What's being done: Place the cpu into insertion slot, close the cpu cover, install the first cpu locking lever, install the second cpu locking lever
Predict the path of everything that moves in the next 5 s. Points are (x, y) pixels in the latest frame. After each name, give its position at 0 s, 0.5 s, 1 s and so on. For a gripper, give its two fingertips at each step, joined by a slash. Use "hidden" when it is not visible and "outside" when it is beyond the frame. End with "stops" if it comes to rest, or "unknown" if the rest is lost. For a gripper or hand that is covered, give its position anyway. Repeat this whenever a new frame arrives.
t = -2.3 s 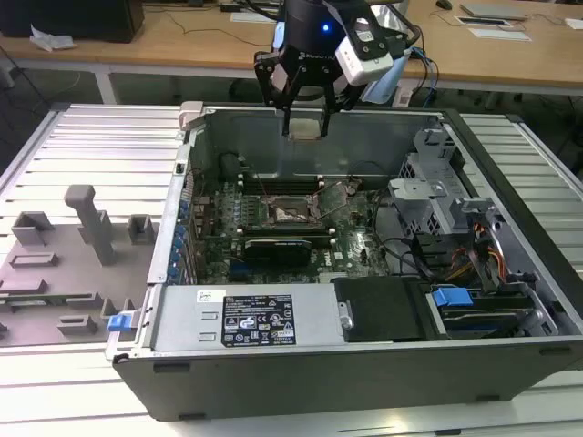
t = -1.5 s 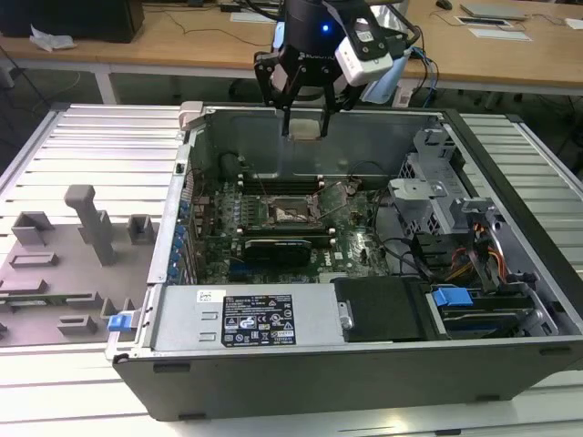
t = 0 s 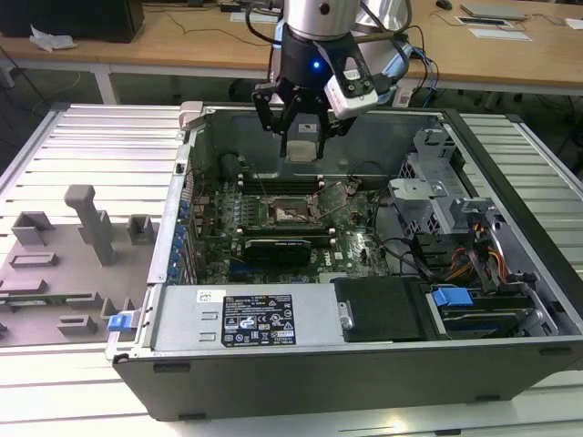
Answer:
silver CPU chip: (302, 151) (302, 155) (302, 157) (302, 158) (303, 159) (304, 160) (305, 161) stops
gripper: (317, 157)/(286, 155) (318, 162)/(288, 158) (318, 166)/(289, 159) (319, 167)/(290, 159) (319, 169)/(292, 159) (320, 171)/(294, 159) (320, 173)/(296, 159) (320, 174)/(298, 159) (319, 175)/(300, 159) stops

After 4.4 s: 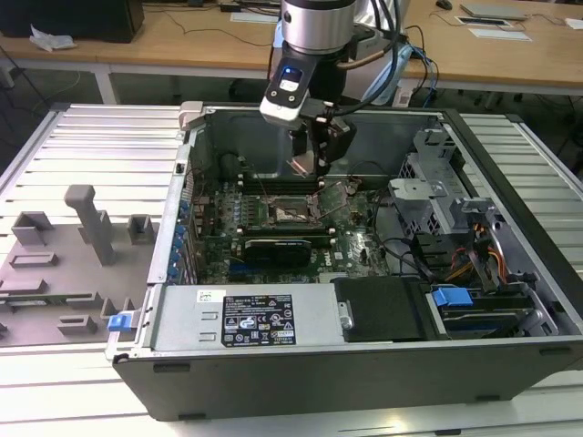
silver CPU chip: (306, 164) (307, 165) (307, 166) (307, 167) (308, 168) (309, 169) (309, 171) (308, 177) (305, 182) (303, 187) (301, 190)
gripper: (319, 176)/(301, 159) (318, 178)/(303, 160) (318, 179)/(305, 160) (316, 181)/(307, 162) (315, 183)/(308, 163) (313, 185)/(310, 165) (313, 186)/(311, 166) (311, 192)/(308, 172) (308, 197)/(305, 177) (306, 201)/(303, 181) (303, 204)/(301, 185)

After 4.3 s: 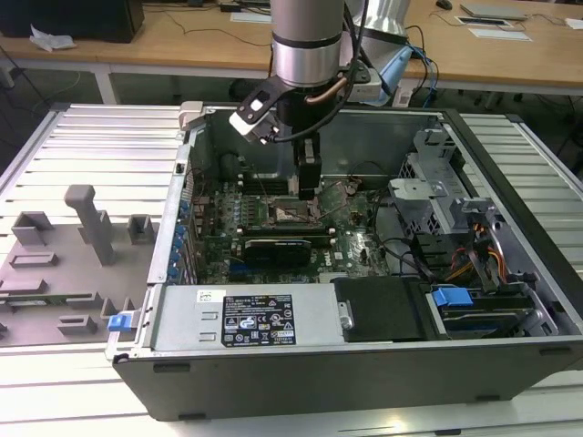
silver CPU chip: (303, 186) (301, 189) (300, 192) (298, 195) (296, 199) (295, 202) (293, 204) (292, 205) stops
gripper: (306, 200)/(304, 180) (304, 203)/(302, 184) (302, 204)/(300, 185) (300, 208)/(298, 189) (298, 213)/(295, 193) (296, 215)/(294, 196) (295, 215)/(292, 196) (294, 218)/(291, 199) stops

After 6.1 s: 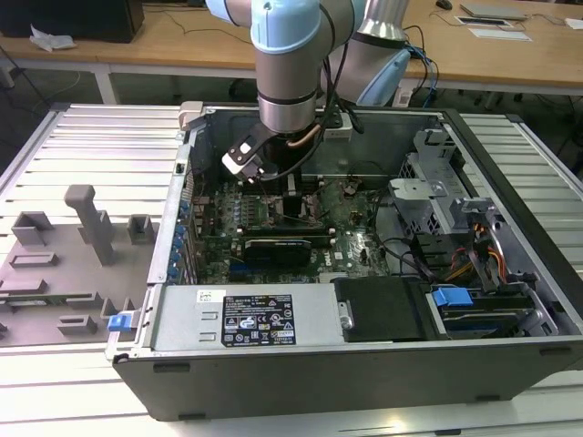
gripper: (292, 222)/(290, 203) (292, 223)/(290, 201) (292, 222)/(290, 200) (292, 218)/(290, 196) (293, 216)/(290, 194) (292, 213)/(291, 199) (291, 206)/(291, 206) (291, 206)/(291, 206) (292, 208)/(292, 207) stops

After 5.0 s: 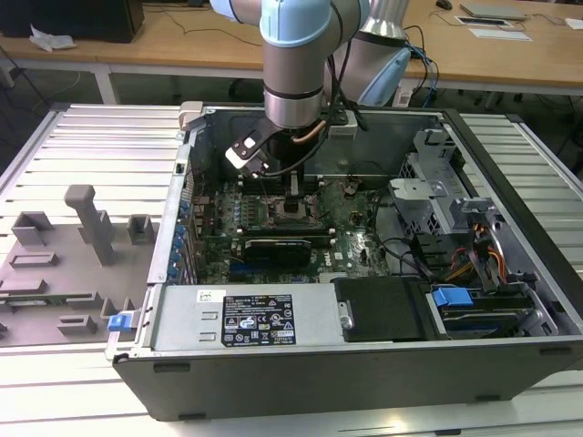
gripper: (292, 211)/(292, 211) (292, 209)/(292, 208) (292, 202)/(292, 202) (293, 194)/(293, 194) (294, 191)/(294, 190) (294, 191)/(294, 190) (294, 191)/(294, 190) (294, 187)/(294, 187) (294, 186)/(294, 186) (306, 186)/(306, 186) (321, 186)/(321, 186)

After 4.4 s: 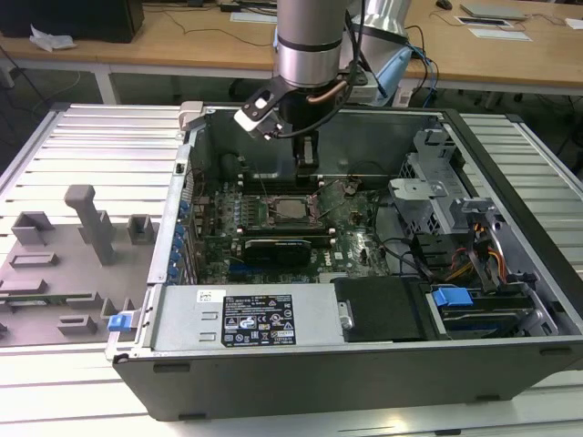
metal CPU socket cover: (331, 199) (331, 199) (331, 199) (331, 199) (331, 199) (331, 199) (329, 199) (324, 198) (314, 198) (307, 201) (299, 206)
gripper: (302, 186)/(302, 186) (319, 186)/(319, 186) (331, 186)/(331, 186) (345, 186)/(345, 186) (354, 188)/(354, 187) (353, 193)/(353, 193) (348, 193)/(348, 193) (340, 193)/(340, 193) (324, 193)/(324, 193) (316, 193)/(316, 192) (305, 193)/(305, 193)

